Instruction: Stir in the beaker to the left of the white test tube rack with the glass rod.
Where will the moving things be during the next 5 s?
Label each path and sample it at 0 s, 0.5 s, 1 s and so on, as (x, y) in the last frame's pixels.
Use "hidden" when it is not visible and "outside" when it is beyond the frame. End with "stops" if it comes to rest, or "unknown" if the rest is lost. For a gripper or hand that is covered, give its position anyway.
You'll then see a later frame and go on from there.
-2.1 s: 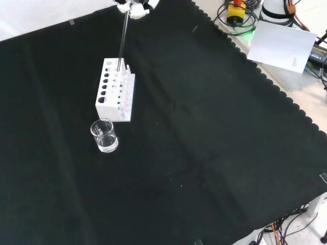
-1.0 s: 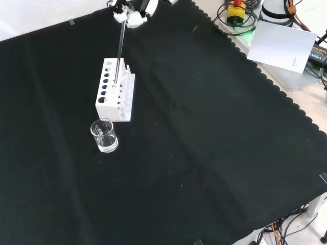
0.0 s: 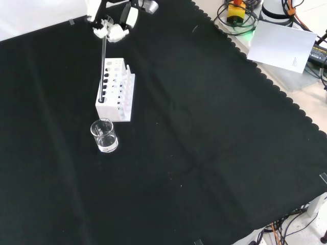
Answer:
glass stirring rod: (103, 61) (103, 74) (101, 80) (100, 93) (101, 102) (101, 108) (100, 114) (101, 112) stops
robot's hand: (107, 31) (106, 46) (104, 51) (100, 67) (102, 78) (101, 87) (99, 94) (105, 94) (109, 88) (102, 86) (96, 81)

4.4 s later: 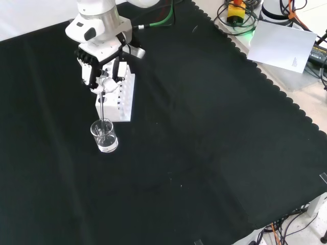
glass stirring rod: (102, 109) (102, 110) (103, 111) (103, 112) (96, 108) (95, 105) (107, 110) (103, 113) (99, 107) (105, 107) (102, 113)
robot's hand: (102, 86) (97, 82) (110, 88) (102, 89) (97, 89) (94, 81) (105, 86) (101, 91) (96, 84) (102, 85) (101, 91)

